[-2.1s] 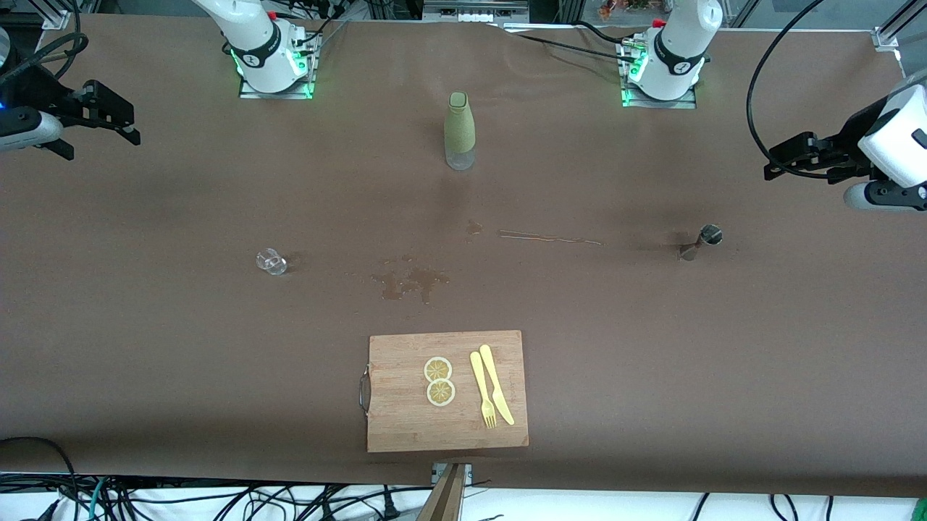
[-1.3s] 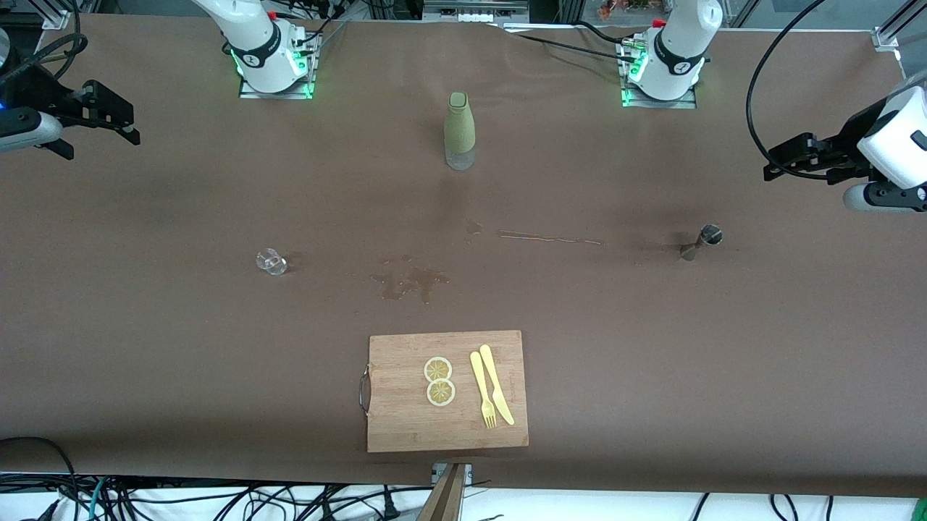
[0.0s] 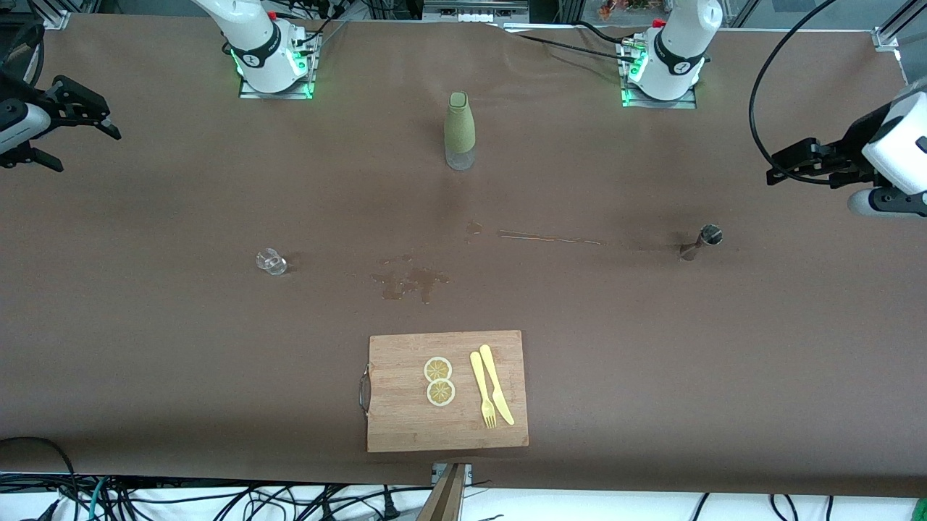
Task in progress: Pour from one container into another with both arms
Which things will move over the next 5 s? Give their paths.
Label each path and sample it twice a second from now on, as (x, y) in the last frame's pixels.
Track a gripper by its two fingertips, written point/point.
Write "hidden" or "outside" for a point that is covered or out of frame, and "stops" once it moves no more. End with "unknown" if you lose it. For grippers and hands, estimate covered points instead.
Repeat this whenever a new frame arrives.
robot's left gripper: (770, 178)/(828, 181) (773, 184)/(830, 186) (784, 187)/(840, 188) (808, 198)/(853, 215) (793, 199)/(810, 236) (779, 194)/(776, 235) (765, 196)/(757, 236) (739, 211)/(736, 249) (720, 221)/(726, 257) (707, 225)/(712, 261) (697, 227)/(702, 263)
robot's right gripper: (61, 166)/(115, 137) (79, 206)/(110, 161) (132, 255)/(143, 209) (197, 282)/(202, 242) (241, 288)/(246, 251) (263, 290)/(267, 254) (275, 289)/(278, 253) (278, 285)/(280, 248) (285, 280)/(286, 249) (292, 275)/(292, 253) (295, 268)/(294, 254)

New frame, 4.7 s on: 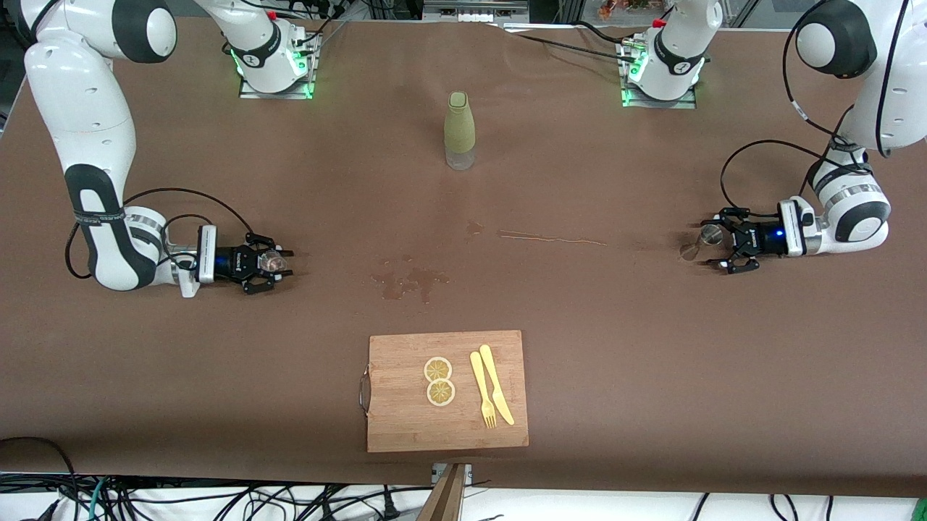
small clear glass: (271, 262) (271, 262) (273, 262) (277, 263) (289, 262) (314, 265) (316, 266) (309, 269) (309, 270) (318, 268) (346, 260)
metal jigger: (701, 242) (701, 242) (701, 242) (701, 242) (701, 242) (701, 242) (702, 237) (702, 237) (652, 252) (587, 264) (512, 265)
robot's left gripper: (702, 226)/(707, 262) (695, 227)/(699, 263) (692, 227)/(697, 262) (691, 230)/(694, 259) (690, 229)/(693, 256) (691, 230)/(694, 255) (693, 237)/(694, 246) (693, 238)/(694, 246) (660, 251)/(660, 260) (579, 263)/(579, 272) (507, 266)/(508, 275)
robot's right gripper: (293, 272)/(293, 254) (295, 265)/(295, 255) (299, 266)/(298, 258) (303, 269)/(302, 261) (315, 270)/(315, 261) (340, 274)/(341, 265) (341, 277)/(342, 267) (335, 280)/(336, 270) (332, 281)/(333, 272) (338, 279)/(339, 269) (369, 273)/(370, 263)

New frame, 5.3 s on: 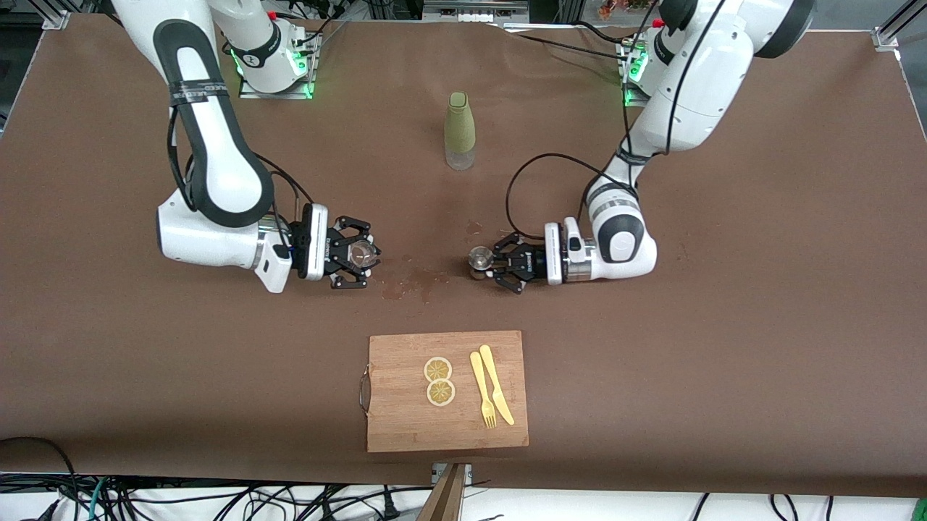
small clear glass: (364, 253) (384, 243) (390, 240) (394, 240) (396, 241) (397, 242) (397, 242) (398, 243) (398, 243) (378, 246) (335, 252)
metal jigger: (479, 263) (446, 254) (427, 253) (418, 253) (412, 253) stops
robot's left gripper: (472, 262)/(473, 271) (435, 249)/(436, 258) (420, 250)/(421, 259) (407, 252)/(408, 261) stops
robot's right gripper: (385, 263)/(386, 254) (404, 251)/(404, 242) (400, 250)/(400, 241) (403, 248)/(403, 239) (403, 247)/(404, 238) (401, 247)/(401, 238) (399, 246)/(400, 238) (401, 244)/(402, 235) (403, 245)/(403, 236) (398, 250)/(399, 240) (355, 270)/(359, 259)

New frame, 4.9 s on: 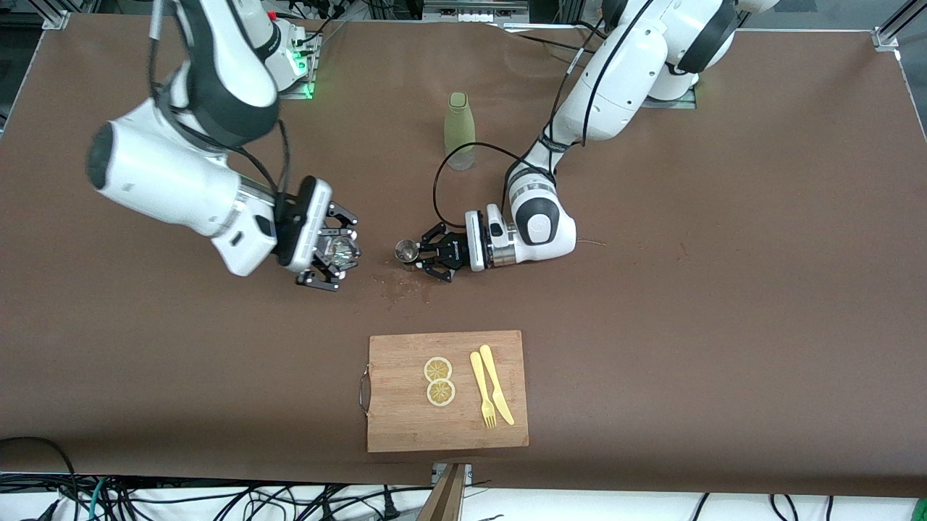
small clear glass: (342, 250) (288, 266) (230, 301) (220, 318) (222, 308) (238, 293) (247, 283) stops
metal jigger: (410, 255) (414, 259) (438, 271) (504, 260) (590, 246) (660, 232) (690, 227) stops
robot's left gripper: (404, 255)/(405, 263) (407, 259)/(408, 268) (433, 274)/(434, 283) (490, 262)/(491, 271) (592, 243)/(591, 252) (657, 230)/(655, 239) (687, 225)/(686, 233) (684, 225)/(683, 233) (683, 227)/(683, 235) (694, 230)/(692, 257) (740, 237)/(733, 274)
robot's right gripper: (361, 268)/(364, 258) (316, 285)/(320, 273) (263, 321)/(267, 309) (252, 339)/(254, 328) (252, 315)/(252, 306) (267, 295)/(267, 287) (270, 288)/(270, 279) (270, 289)/(271, 277) (265, 295)/(266, 271) (260, 295)/(262, 270) (254, 293)/(255, 268)

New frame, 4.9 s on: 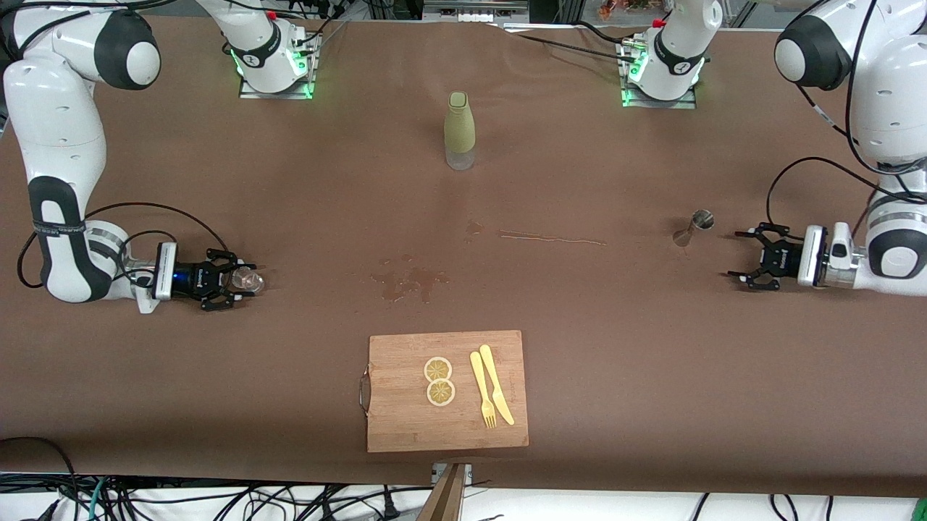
robot's left gripper: (734, 236)/(728, 272) (747, 240)/(744, 277) (743, 233)/(755, 266) (722, 215)/(753, 243) (743, 195)/(784, 224) (767, 168)/(824, 185) (768, 149)/(824, 155) (768, 139)/(823, 145) (760, 153)/(814, 159) (756, 158)/(809, 164) (762, 165)/(816, 170)
robot's right gripper: (254, 293)/(255, 268) (258, 293)/(259, 268) (265, 292)/(266, 267) (252, 293)/(253, 266) (242, 293)/(243, 268) (242, 289)/(242, 266) (253, 287)/(253, 264) (256, 287)/(255, 265) (258, 288)/(257, 265) (251, 295)/(251, 268) (217, 300)/(216, 272)

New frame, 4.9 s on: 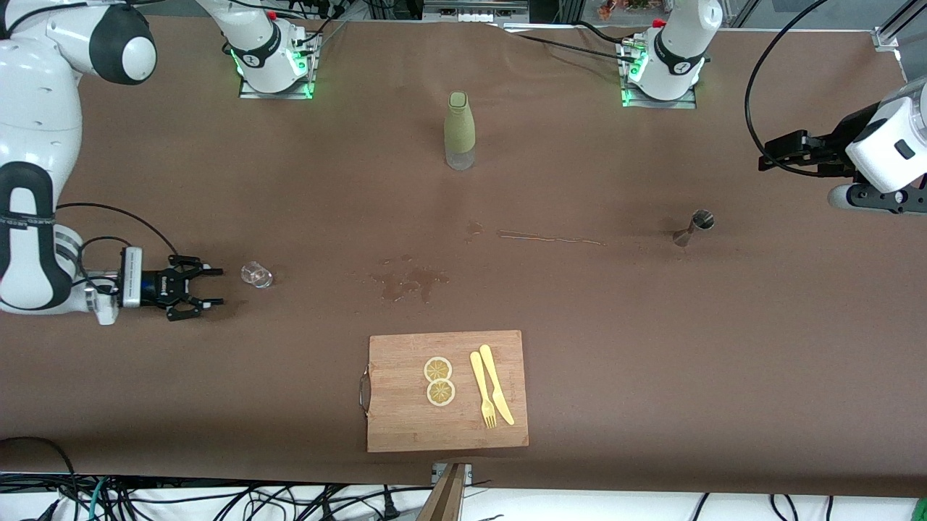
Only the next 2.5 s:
robot's right gripper: (223, 300)/(222, 273) (157, 290)/(155, 252) (71, 235)/(94, 183) (35, 137)/(91, 101) (35, 134)/(99, 112) (13, 141)/(84, 125)

